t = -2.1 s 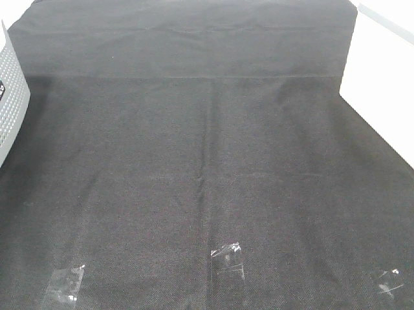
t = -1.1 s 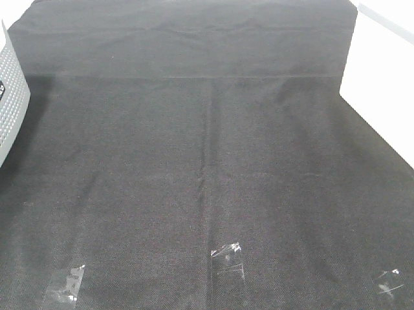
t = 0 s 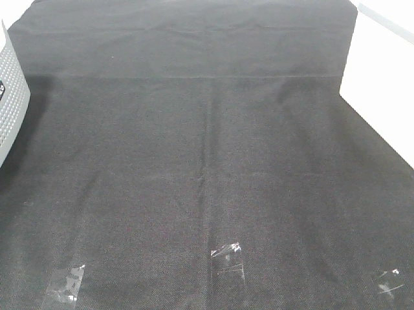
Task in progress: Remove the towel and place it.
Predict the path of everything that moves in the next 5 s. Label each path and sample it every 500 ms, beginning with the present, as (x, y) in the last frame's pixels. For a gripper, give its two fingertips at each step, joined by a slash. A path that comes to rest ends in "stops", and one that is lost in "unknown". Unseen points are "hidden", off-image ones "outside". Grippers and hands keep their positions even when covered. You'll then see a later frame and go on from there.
blue towel: hidden hidden hidden hidden hidden (23, 54) (75, 47) (86, 57) (87, 61) stops
right gripper: outside outside outside outside outside outside (344, 115)/(387, 80) (276, 116)/(306, 83) (194, 109)/(220, 77) (139, 107)/(168, 75) (113, 112)/(140, 81)

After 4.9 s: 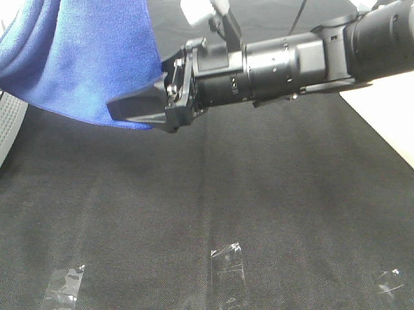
blue towel: (85, 62) (86, 60) (86, 60) (86, 59) (99, 60) (145, 71) (143, 83) (208, 73) (191, 68) (185, 65) (201, 42)
right gripper: (109, 108)/(140, 77) (123, 116)/(140, 92) (133, 110)/(137, 104) (134, 109)/(136, 105) (162, 99)/(164, 96) (240, 95)/(243, 94) outside outside outside outside outside

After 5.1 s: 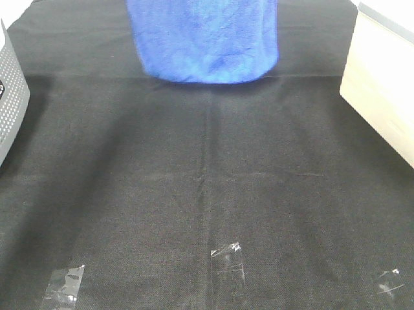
blue towel: (204, 39) (207, 44) (192, 50) (190, 52) (201, 49) (194, 52) (181, 60) (181, 63) (184, 126) (193, 197) (198, 214)
right gripper: outside outside outside outside outside outside outside outside (371, 87)/(374, 90) (359, 236)/(363, 241) outside

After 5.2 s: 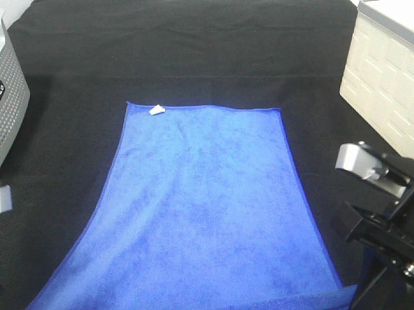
left gripper: outside outside outside outside outside outside outside outside outside (48, 125)/(93, 130) (54, 106)/(95, 108)
right gripper: outside outside outside outside outside outside outside outside outside (336, 79)/(371, 87) (314, 69)/(346, 78)

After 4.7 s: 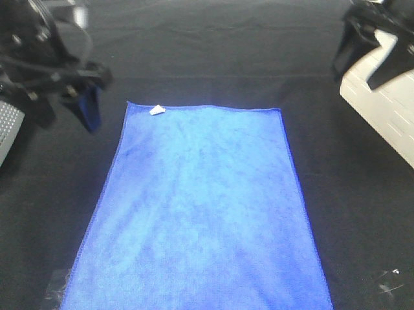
left gripper: (48, 125)/(93, 130) (56, 97)/(96, 97) (76, 101)/(111, 102) (87, 107)/(118, 108) (89, 114)/(119, 114) (99, 117)/(127, 116) (113, 116)/(141, 116) (127, 116)/(155, 115) (137, 116)/(161, 115) (140, 116)/(156, 116) (142, 117)/(150, 117)
right gripper: (336, 79)/(371, 87) (302, 64)/(334, 73) (290, 80)/(320, 86) (283, 99)/(311, 101) (284, 111)/(310, 111) (281, 117)/(308, 118) (271, 117)/(298, 118) (261, 117)/(288, 118) (256, 118)/(279, 119) (256, 119)/(271, 120) (256, 121)/(264, 121)

